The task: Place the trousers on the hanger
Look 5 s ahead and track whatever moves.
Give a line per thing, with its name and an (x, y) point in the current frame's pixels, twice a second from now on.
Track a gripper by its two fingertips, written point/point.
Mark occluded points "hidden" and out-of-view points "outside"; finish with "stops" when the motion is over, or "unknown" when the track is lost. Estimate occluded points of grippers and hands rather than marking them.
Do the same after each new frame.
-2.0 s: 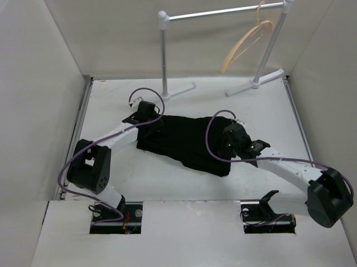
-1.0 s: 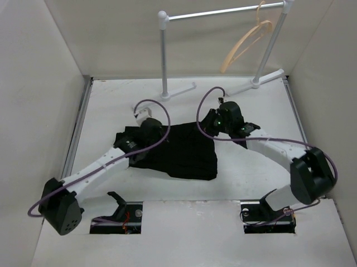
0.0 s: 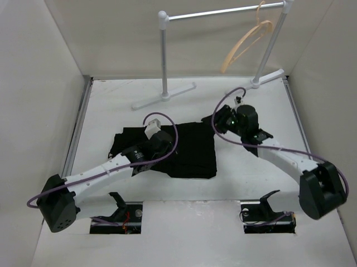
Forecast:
wooden hanger: (249, 41) (249, 41) (249, 41) (249, 41) (249, 41) (249, 35) (242, 47) (228, 80) (225, 113) (223, 133) (222, 143)
robot's left gripper: (173, 151)/(177, 149) (167, 144)/(171, 142) (156, 138)/(160, 135) (155, 143)/(159, 141) (154, 148)/(158, 146) (153, 149)/(158, 146) (157, 129)/(166, 124) (179, 101)/(189, 97) (212, 117)/(223, 117) (220, 124)/(223, 124) (215, 138)/(218, 138)
robot's right gripper: (202, 120)/(204, 122) (204, 164)/(206, 166) (219, 123)/(221, 124) (243, 44)/(250, 52) (234, 45)/(237, 48) (234, 41)/(235, 42) (230, 56)/(230, 56) (220, 89)/(220, 89) (215, 132)/(215, 132) (217, 142)/(218, 142) (226, 148)/(227, 148)

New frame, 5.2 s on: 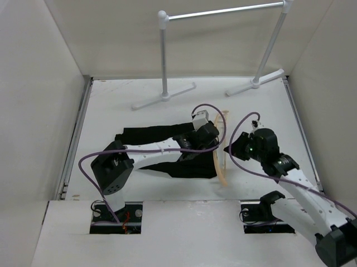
black trousers: (168, 150) (168, 150) (168, 150) (173, 148) (178, 146) (180, 147) (182, 146) (184, 145) (185, 145) (185, 146) (189, 145)
wooden hanger: (221, 147) (217, 146) (214, 147) (204, 149) (185, 152) (177, 150) (179, 141) (182, 133) (184, 131) (188, 132) (194, 127)
robot's left gripper: (214, 142)/(217, 142) (210, 144)/(212, 143) (208, 147)/(210, 146) (198, 147)/(200, 146) (176, 152)/(179, 151) (169, 150)/(172, 150) (174, 142)/(177, 142) (182, 117)/(185, 117) (190, 116)/(193, 116) (191, 117)/(194, 116) (176, 106)/(190, 104)
robot's right gripper: (224, 148)/(225, 149) (213, 148)/(220, 151) (210, 149)/(213, 151) (215, 144)/(215, 144) (223, 140)/(223, 141) (223, 145)/(223, 145) (221, 143)/(226, 148) (226, 124)/(228, 125) (181, 144)/(187, 142) (174, 147)/(176, 145) (184, 138)/(186, 137)

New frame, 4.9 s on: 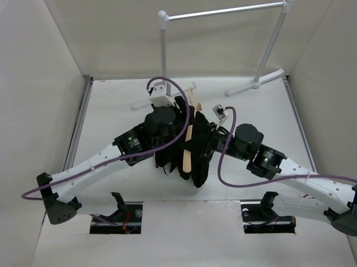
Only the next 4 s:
black trousers: (186, 148) (202, 130) (227, 74) (234, 69) (241, 67) (240, 67) stops
wooden hanger: (191, 131) (208, 107) (230, 48) (238, 41) (245, 38) (243, 40) (241, 43) stops
robot's left gripper: (181, 109)/(193, 107) (161, 105)/(174, 101) (156, 135)/(168, 129) (152, 140)/(163, 133) (150, 140)/(162, 133) (144, 140)/(160, 130) (141, 140)/(157, 129) (143, 135)/(161, 125) (146, 140)/(165, 132)
robot's right gripper: (181, 143)/(183, 142) (197, 117)/(199, 116) (217, 55)/(219, 54) (222, 42)/(224, 42) (233, 40)/(235, 41) (233, 46)/(235, 47) (235, 45)/(244, 50) (245, 60)/(256, 67) (244, 125)/(258, 136)

